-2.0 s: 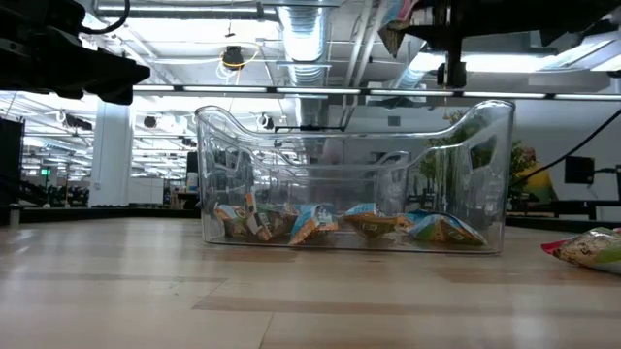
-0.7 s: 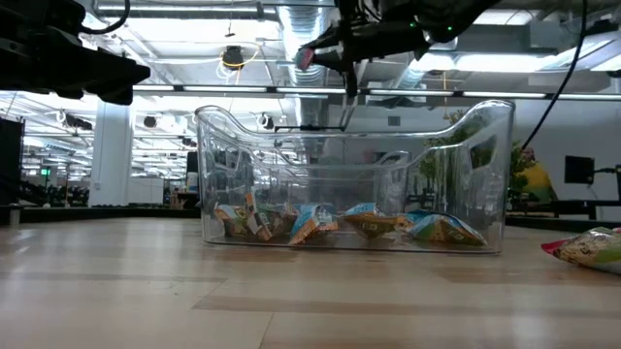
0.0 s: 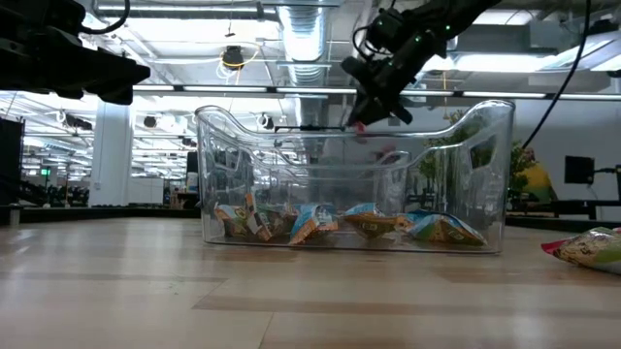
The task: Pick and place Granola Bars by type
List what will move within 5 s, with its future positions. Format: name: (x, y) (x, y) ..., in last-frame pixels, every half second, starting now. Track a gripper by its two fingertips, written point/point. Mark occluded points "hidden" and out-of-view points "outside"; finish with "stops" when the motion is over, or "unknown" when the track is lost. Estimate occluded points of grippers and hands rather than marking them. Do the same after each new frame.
blue-wrapped granola bar: (361, 128) (375, 153) (377, 169) (381, 178) (382, 180) hidden hidden hidden hidden hidden hidden
robot's right gripper: (347, 126)/(351, 129) (353, 153)/(357, 155) (357, 169)/(362, 171) (368, 173)/(373, 175) (369, 173)/(374, 175) (366, 172)/(378, 177) (352, 160)/(367, 168) (343, 105)/(355, 117) (350, 10)/(356, 34) outside outside

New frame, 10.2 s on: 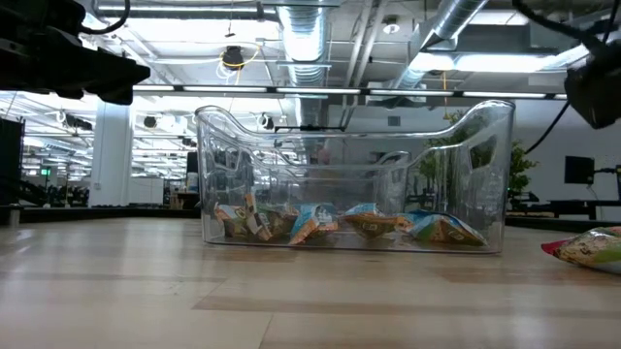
blue-wrapped granola bar: hidden hidden hidden hidden hidden (333, 31) (324, 81) (326, 120) (340, 141) (349, 157) (353, 174)
robot's right gripper: outside outside outside outside outside (326, 24)/(327, 32) (308, 86)/(310, 92) (315, 117)/(319, 121) (335, 139)/(339, 142) (344, 158)/(349, 160) (344, 175)/(348, 177)

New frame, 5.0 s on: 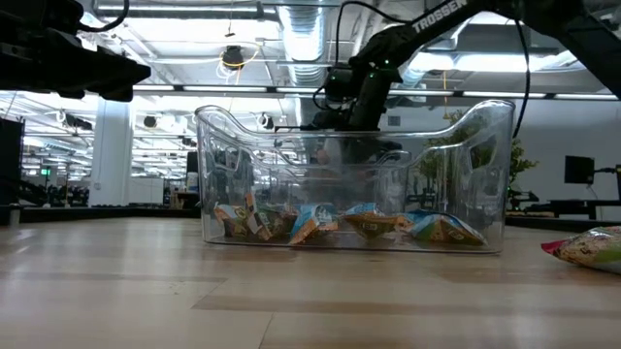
robot's right gripper: (344, 175)/(348, 177) (346, 175)/(350, 177) (349, 176)/(354, 178) (350, 176)/(355, 178) (349, 176)/(353, 178) (339, 158)/(343, 161) (335, 101)/(338, 105) (360, 43)/(361, 49) outside outside outside

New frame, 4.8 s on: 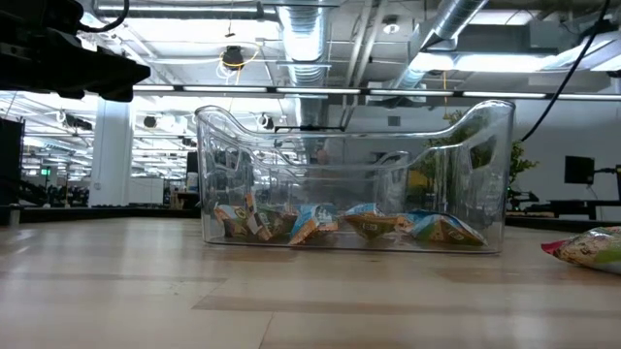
blue-wrapped granola bar: hidden hidden hidden hidden hidden hidden hidden (600, 186) (578, 120) (489, 32) (423, 13)
robot's right gripper: outside outside outside outside outside outside outside outside outside (540, 0)/(542, 13) outside

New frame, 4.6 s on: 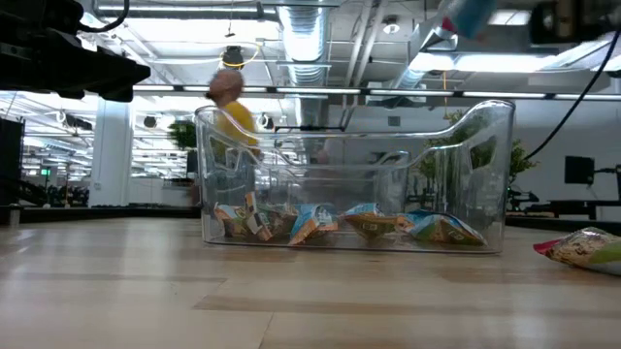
blue-wrapped granola bar: (469, 14) (412, 13) (365, 19) (355, 59) (342, 102) (332, 128) (335, 155) (342, 169) (344, 180) (344, 187) hidden
robot's right gripper: outside outside outside/(361, 7) (353, 58)/(354, 61) (331, 99)/(333, 101) (323, 124)/(325, 126) (332, 154)/(333, 155) (337, 173)/(339, 174) (339, 177)/(341, 177) (336, 184)/(339, 184) (335, 183)/(340, 185)

